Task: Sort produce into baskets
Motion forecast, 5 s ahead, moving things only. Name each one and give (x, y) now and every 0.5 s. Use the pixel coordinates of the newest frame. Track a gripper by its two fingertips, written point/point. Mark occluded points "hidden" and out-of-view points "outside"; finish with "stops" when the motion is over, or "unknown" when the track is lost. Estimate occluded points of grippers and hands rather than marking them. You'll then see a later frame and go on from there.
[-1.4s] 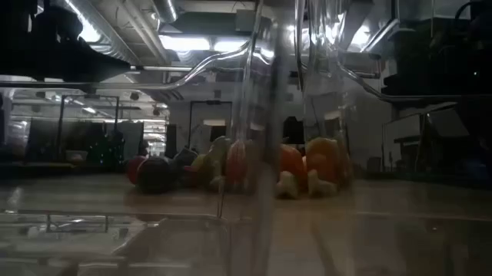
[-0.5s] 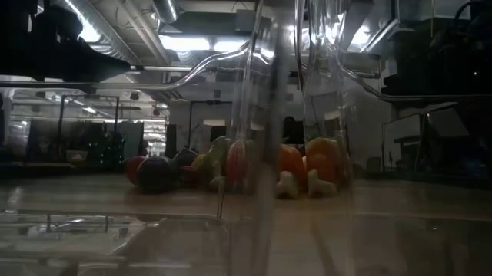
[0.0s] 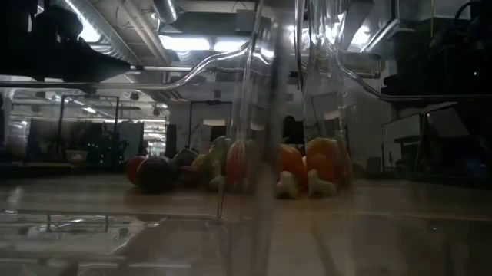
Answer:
left gripper: (131, 65)/(129, 68) (131, 65)/(129, 68) (131, 65)/(129, 68) (131, 61)/(130, 67) (132, 53)/(132, 66) (134, 46)/(135, 65) (152, 43)/(153, 57) (166, 67)/(179, 61) (164, 118)/(175, 112) (157, 150)/(171, 157) (148, 166)/(168, 167)

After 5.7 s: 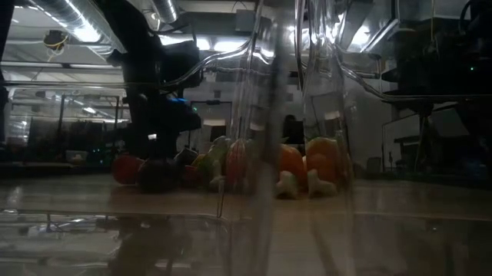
red chili pepper: (143, 171) (153, 134) (130, 69) (91, 12) hidden (71, 48) (81, 127) (87, 178) stops
clear plastic basket: (138, 169) (138, 169) (138, 169) (138, 169) (138, 169) (137, 168) (134, 149) (129, 145) (123, 169) stops
left gripper: (146, 178)/(163, 175) (156, 140)/(171, 138) (143, 75)/(156, 80) (115, 19)/(129, 31) outside (70, 33)/(105, 61) (75, 75)/(131, 110) (85, 76)/(135, 115) (104, 60)/(129, 87) (165, 65)/(179, 62) (135, 100)/(181, 106)

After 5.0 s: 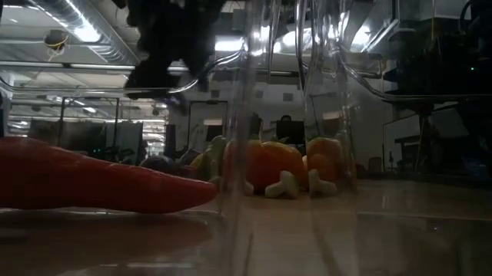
dark purple eggplant: (158, 174) (158, 174) (158, 174) (150, 173) (141, 172) (135, 157) (147, 58) hidden hidden hidden (50, 224)
left gripper: (135, 100)/(181, 106) (156, 143)/(177, 137) (161, 155)/(184, 148) (157, 166)/(179, 161) (152, 176)/(174, 173) (156, 166)/(170, 165) (154, 66)/(168, 67) outside outside outside (97, 89)/(120, 86)

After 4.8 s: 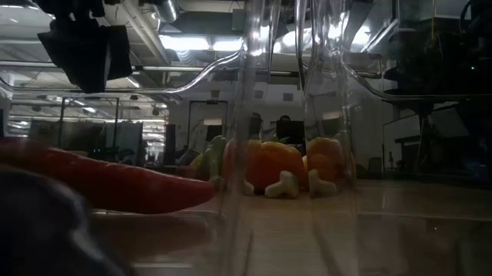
dark purple eggplant: (43, 225) (62, 222) (45, 232) (51, 228) (44, 233) (48, 229) stops
left gripper: (87, 94)/(104, 91) (113, 83)/(145, 79) (147, 86)/(188, 88) (161, 93)/(205, 93) (164, 94)/(208, 94) (164, 94)/(209, 95) (165, 95)/(209, 96) (165, 95)/(210, 97) stops
right gripper: (383, 74)/(384, 92) (374, 75)/(378, 91) (357, 86)/(364, 98) (332, 113)/(349, 121) (302, 135)/(324, 138) (295, 148)/(317, 150) (296, 151)/(317, 152) (296, 153)/(317, 154) (291, 161)/(311, 161) (289, 164)/(308, 164) (289, 165)/(306, 165)

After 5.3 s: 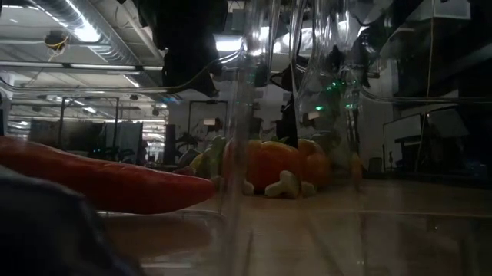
right gripper: (288, 166)/(304, 166) (286, 167)/(300, 167) (284, 163)/(298, 163) (281, 157)/(297, 157) (279, 158)/(296, 158) (277, 165)/(294, 165) (277, 169)/(294, 169) (275, 159)/(291, 159) (271, 150)/(287, 150) (267, 144)/(284, 145) (261, 140)/(282, 142)

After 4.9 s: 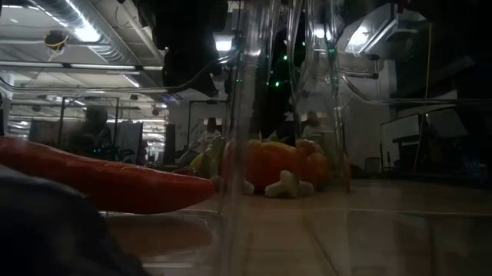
left gripper: (169, 95)/(213, 97) (171, 77)/(215, 83) (162, 69)/(200, 83) (160, 67)/(197, 84) (160, 67)/(197, 84) (160, 67)/(197, 84) (160, 68)/(197, 84) (160, 68)/(197, 85) (160, 69)/(198, 86) (162, 72)/(199, 89) (168, 86)/(202, 103)
right gripper: (263, 140)/(281, 141) (254, 142)/(286, 143) (254, 148)/(287, 149) (258, 164)/(286, 164) (262, 168)/(283, 168) (265, 161)/(275, 161) (261, 136)/(266, 136) (262, 131)/(266, 130) (263, 126)/(267, 125) (266, 113)/(270, 112) (283, 69)/(288, 68)

